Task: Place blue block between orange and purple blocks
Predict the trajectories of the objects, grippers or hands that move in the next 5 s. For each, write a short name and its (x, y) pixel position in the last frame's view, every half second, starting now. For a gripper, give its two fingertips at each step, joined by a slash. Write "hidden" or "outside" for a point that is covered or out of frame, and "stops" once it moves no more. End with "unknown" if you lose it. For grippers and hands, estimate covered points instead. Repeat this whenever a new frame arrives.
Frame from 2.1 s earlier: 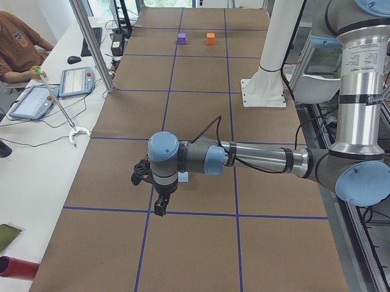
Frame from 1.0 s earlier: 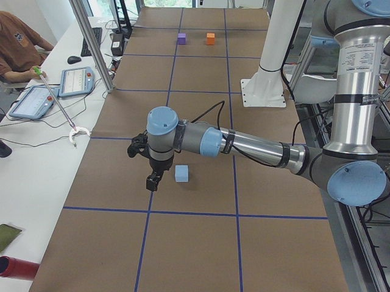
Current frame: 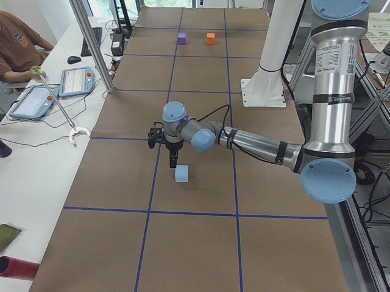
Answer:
light blue block: (182, 173) (182, 173) (182, 173) (182, 173) (182, 173) (182, 173) (182, 154) (182, 125) (183, 99) (185, 95) (186, 92)
robot's left gripper: (173, 167)/(175, 151) (176, 178)/(178, 162) (178, 177)/(181, 162) (180, 178)/(183, 162) (180, 179)/(182, 164) (181, 181)/(183, 166) (182, 173)/(183, 163) (177, 139)/(178, 130) (185, 101)/(185, 94) (188, 85)/(188, 78) (188, 86)/(189, 80)

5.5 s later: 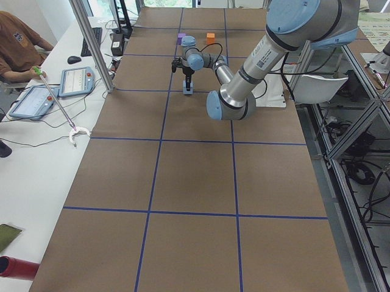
light blue block: (188, 88) (188, 88) (188, 88) (188, 88) (188, 88) (188, 88) (188, 88) (188, 88) (188, 88) (188, 88) (189, 67)
robot's left gripper: (188, 91)/(189, 85) (187, 90)/(189, 81) (184, 78)/(185, 68) (178, 84)/(180, 75) (173, 102)/(177, 92) (166, 118)/(173, 108) (162, 126)/(170, 115) stops
robot's right gripper: (200, 5)/(200, 2) (198, 4)/(198, 0) (190, 3)/outside (180, 17)/(181, 13) (184, 40)/(185, 33) (186, 61)/(186, 53) (187, 80)/(187, 71) (187, 86)/(187, 77) (187, 91)/(187, 82) (189, 94)/(188, 86) (188, 81)/(188, 75)

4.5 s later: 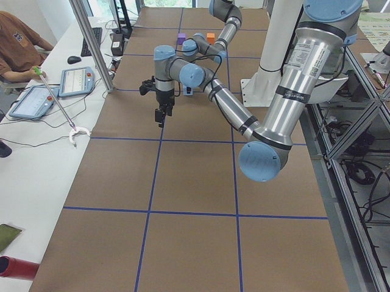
light blue block: (188, 88) (189, 67) (191, 49) (192, 32) (194, 17) (194, 24) (195, 31) (196, 37) stops
robot's left gripper: (161, 127)/(169, 117) (162, 127)/(170, 116) (161, 128)/(169, 117) (160, 135)/(167, 122) (158, 137)/(166, 124) (157, 133)/(165, 121) (156, 134)/(164, 122) (156, 136)/(164, 123) stops
robot's right gripper: (189, 94)/(188, 86) (188, 81)/(188, 75) (188, 42)/(189, 38) (189, 21)/(190, 17) (195, 21)/(195, 17) (196, 26)/(196, 22) (198, 34)/(198, 30) (197, 40)/(197, 36) (197, 41)/(197, 37) (196, 41)/(196, 35) (193, 29)/(193, 23)

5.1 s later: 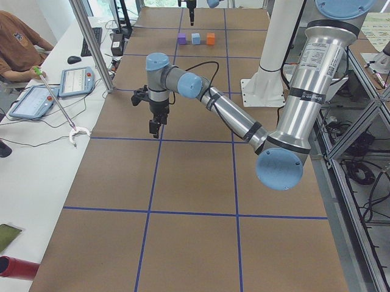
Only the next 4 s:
robot's left gripper: (156, 138)/(164, 125) (155, 144)/(164, 131) (151, 168)/(163, 153) (162, 202)/(173, 183) (166, 216)/(176, 195) (167, 218)/(176, 197) (167, 213)/(176, 192) stops
robot's right gripper: (193, 26)/(192, 20) (194, 8)/(192, 2) (201, 2)/outside stops

